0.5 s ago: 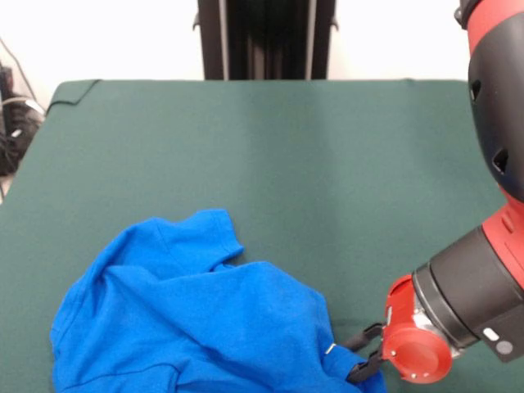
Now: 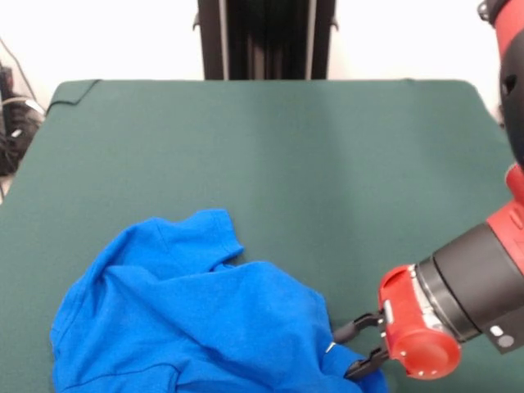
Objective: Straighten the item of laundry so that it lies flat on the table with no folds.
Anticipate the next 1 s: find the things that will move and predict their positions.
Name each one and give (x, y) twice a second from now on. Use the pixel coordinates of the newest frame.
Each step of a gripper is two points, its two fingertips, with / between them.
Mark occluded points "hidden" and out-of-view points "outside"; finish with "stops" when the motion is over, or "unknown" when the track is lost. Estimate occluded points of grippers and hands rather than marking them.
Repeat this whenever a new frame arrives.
gripper: (329, 379)/(329, 349) (344, 365)/(338, 335) (330, 322)/(330, 296)

